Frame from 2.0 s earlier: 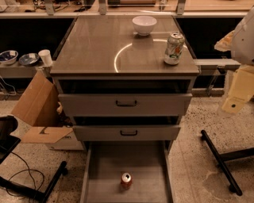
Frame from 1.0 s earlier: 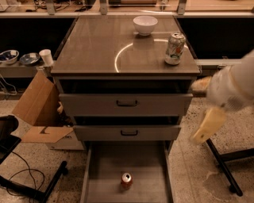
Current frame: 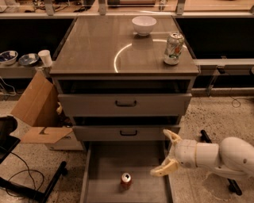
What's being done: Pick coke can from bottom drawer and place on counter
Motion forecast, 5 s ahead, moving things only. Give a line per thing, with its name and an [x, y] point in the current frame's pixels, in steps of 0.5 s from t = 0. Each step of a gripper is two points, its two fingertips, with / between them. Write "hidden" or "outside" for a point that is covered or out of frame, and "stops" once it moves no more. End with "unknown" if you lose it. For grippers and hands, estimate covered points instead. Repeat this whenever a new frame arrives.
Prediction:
robot gripper: [164, 131]/[151, 173] [164, 131]/[147, 169] [161, 135]/[143, 171] [153, 142]/[139, 176] [147, 152]/[136, 184] [142, 157]/[132, 189] [134, 162]/[124, 193] [126, 165]/[117, 192] [122, 169]/[116, 186] [121, 171]/[117, 182] [126, 167]/[123, 177]

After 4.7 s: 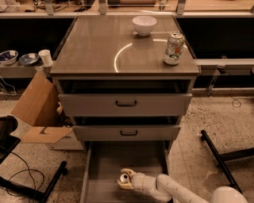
red coke can: [125, 181] [133, 177] [140, 170] [145, 156] [147, 133] [148, 113] [144, 92] [133, 58] [119, 42] [106, 31] [97, 31]
robot gripper: [121, 171]/[118, 181] [128, 165]/[125, 176] [135, 157]/[131, 168] [139, 140]/[135, 151] [141, 117]/[137, 127] [141, 96]/[136, 106] [137, 73]/[131, 83] [127, 38]/[120, 47] [113, 23]/[105, 29] [101, 13]/[93, 17] [92, 15]/[85, 18]

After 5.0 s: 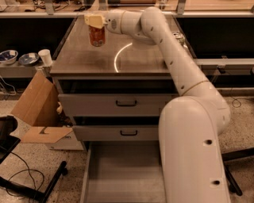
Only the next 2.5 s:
red coke can: [97, 31] [96, 31] [96, 32] [111, 40] [127, 47] [127, 47]
robot gripper: [92, 15]/[85, 18] [92, 15]/[84, 19] [91, 15]/[82, 19] [92, 16]/[78, 22] [94, 17]/[77, 24] [98, 6]/[81, 13]

